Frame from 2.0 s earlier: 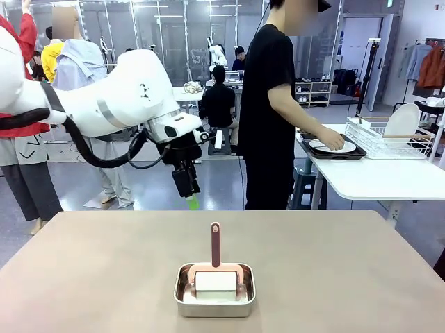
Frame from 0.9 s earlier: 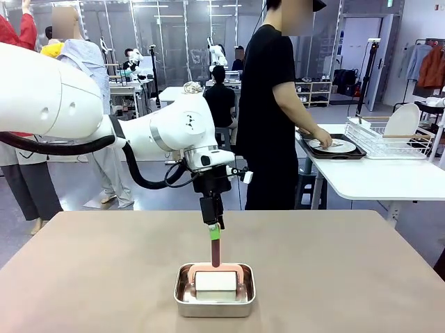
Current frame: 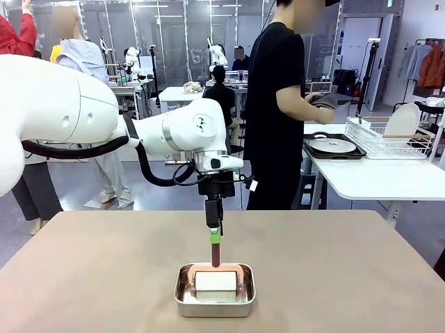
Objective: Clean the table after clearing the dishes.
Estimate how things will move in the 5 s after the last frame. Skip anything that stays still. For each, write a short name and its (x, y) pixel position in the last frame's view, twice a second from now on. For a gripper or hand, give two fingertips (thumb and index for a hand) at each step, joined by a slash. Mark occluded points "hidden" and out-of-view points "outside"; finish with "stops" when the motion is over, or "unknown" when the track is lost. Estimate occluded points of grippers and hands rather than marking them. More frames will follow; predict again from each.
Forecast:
pink lint roller: (216, 267) (216, 267) (216, 267) (213, 259) (177, 214) (170, 223) (163, 232) (159, 240) (163, 242) (145, 243) (125, 243)
dark gray dishcloth: (324, 103) (327, 101) (329, 102) (327, 98) (326, 101) (322, 101) (318, 101) (313, 103) (308, 109) hidden hidden
metal utensil: (323, 104) hidden hidden (332, 92) hidden hidden hidden (345, 93) (360, 112) (360, 118) (360, 122)
human hand on the left: (330, 110)/(332, 114) (327, 101)/(330, 103) (327, 99)/(330, 103) (328, 92)/(332, 95) (321, 98)/(324, 101) (327, 96)/(330, 99) (334, 93)/(336, 97) (342, 93)/(345, 97) (362, 99)/(362, 105) (339, 120)/(338, 125) (322, 136)/(320, 141)
robot's left gripper: (216, 244)/(220, 237) (215, 248)/(217, 244) (218, 245)/(219, 244) (216, 238)/(217, 237) (177, 191)/(174, 191) (139, 213)/(134, 215) (140, 215)/(135, 217) (152, 219)/(147, 222) (153, 223)/(148, 226) (135, 226)/(131, 230) (109, 227)/(106, 231)

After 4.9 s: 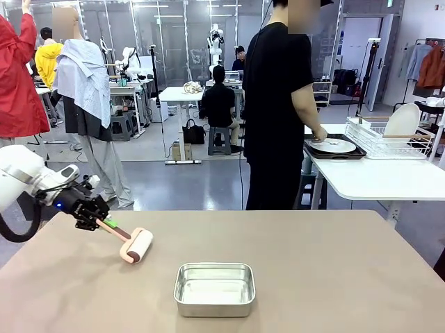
pink lint roller: (131, 243) (100, 242) (69, 241) (46, 229) (34, 210) (33, 210) (42, 208) (77, 206) (117, 222) (123, 231) (155, 238)
dark gray dishcloth: hidden (311, 113) (323, 115) (330, 110) (329, 108) (324, 101) (322, 97) (320, 100) (309, 104) hidden hidden
metal utensil: (327, 142) (321, 136) (329, 119) (334, 109) (334, 105) (333, 98) (332, 93) hidden (357, 95) (363, 115) (363, 122)
human hand on the left: (321, 137)/(319, 142) (324, 133)/(321, 137) (326, 115)/(327, 119) (330, 104)/(332, 108) (330, 102)/(331, 106) (331, 98)/(333, 102) (328, 97)/(330, 100) (332, 94)/(335, 98) (361, 94)/(362, 99) (371, 111)/(371, 117) (361, 133)/(359, 139)
human hand on the right: outside outside (316, 121)/(323, 122) outside outside outside outside (315, 93)/(322, 92) outside outside outside
robot's left gripper: (115, 227)/(112, 231) (83, 227)/(79, 232) (50, 228)/(47, 233) (26, 217)/(22, 221) (16, 185)/(11, 188) (18, 196)/(13, 200) (18, 194)/(12, 197) (75, 174)/(71, 174) (112, 200)/(113, 196) (116, 206)/(117, 202) (150, 210)/(152, 205)

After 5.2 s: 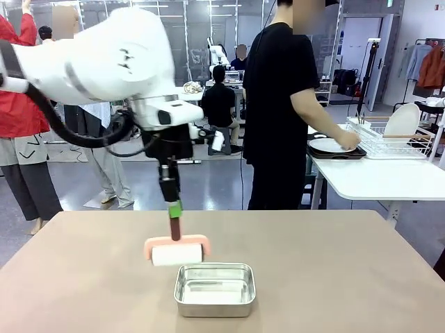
pink lint roller: (177, 241) (198, 251) (211, 258) (214, 265) stops
white plate: (332, 146) (332, 144) (331, 135) (333, 125) (337, 123) (331, 118) (331, 112) (345, 98) (368, 108) (390, 118) (393, 126)
dark gray dishcloth: hidden (316, 118) (328, 117) (336, 119) (327, 119) (328, 113) (329, 111) (314, 121) hidden hidden (306, 119)
human hand on the left: (355, 144)/(353, 149) (342, 146)/(336, 152) (338, 135)/(335, 142) (334, 119)/(333, 126) (334, 115)/(333, 123) (330, 109)/(329, 116) (335, 101)/(334, 109) (359, 88)/(359, 95) (378, 96)/(377, 102) (396, 103)/(395, 110) (401, 110)/(403, 120)
robot's left gripper: (174, 214)/(175, 210) (202, 225)/(203, 221) (216, 234)/(216, 230) (219, 244)/(219, 241) (221, 247)/(220, 240) (221, 243)/(218, 233) (221, 237)/(218, 224) (222, 238)/(219, 225) (222, 237)/(219, 224) (202, 171)/(193, 177) (100, 148)/(96, 169)

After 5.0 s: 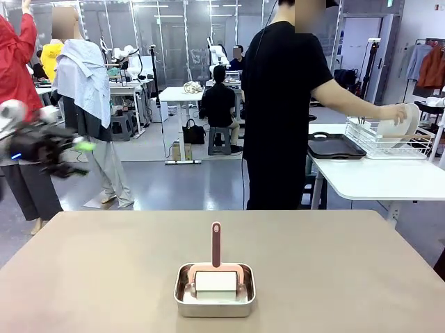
dark gray dishcloth: (306, 119) (311, 122) (313, 128) stops
human hand on the left: (401, 110)/(403, 120) (342, 150)/(340, 157) (273, 171)/(280, 177) (290, 165)/(296, 167) (286, 167)/(293, 169) (281, 164)/(287, 166) (238, 168)/(241, 172) (185, 175)/(184, 182) (172, 181)/(171, 188) (166, 199)/(165, 207) (155, 204)/(152, 212)
human hand on the right: outside outside (308, 117)/(305, 125) (301, 128)/(301, 134) outside outside outside (260, 173)/(260, 179) (243, 186)/(246, 192) (247, 205)/(251, 210) (235, 207)/(239, 213)
robot's left gripper: (100, 148)/(96, 169) outside outside stops

